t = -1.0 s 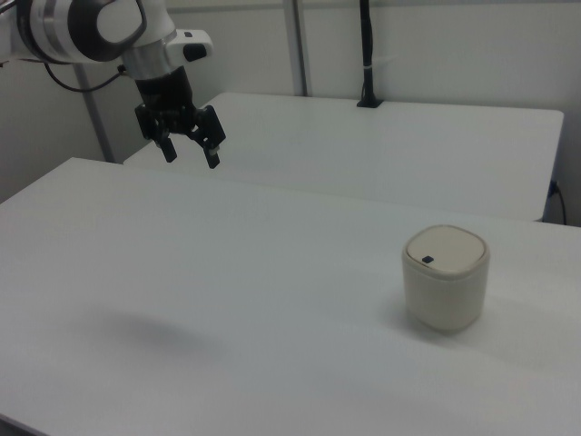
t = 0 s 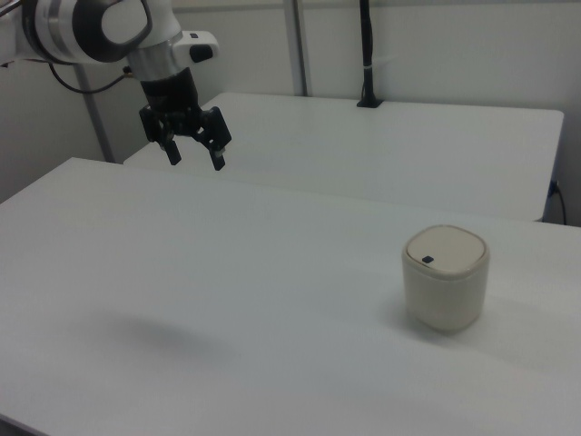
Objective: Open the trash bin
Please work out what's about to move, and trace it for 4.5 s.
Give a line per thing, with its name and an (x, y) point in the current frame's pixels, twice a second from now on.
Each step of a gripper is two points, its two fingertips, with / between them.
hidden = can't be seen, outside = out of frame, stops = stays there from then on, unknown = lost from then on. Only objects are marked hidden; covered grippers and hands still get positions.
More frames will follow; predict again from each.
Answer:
gripper: (219, 168)/(179, 163) (253, 174)/(207, 172) (328, 178)/(309, 174) (392, 199)/(391, 198) (427, 241)/(427, 241) (436, 253)/(435, 253) (435, 246)/(434, 246) (365, 163)/(365, 163) (241, 153)/(236, 149) (206, 172)/(177, 156)

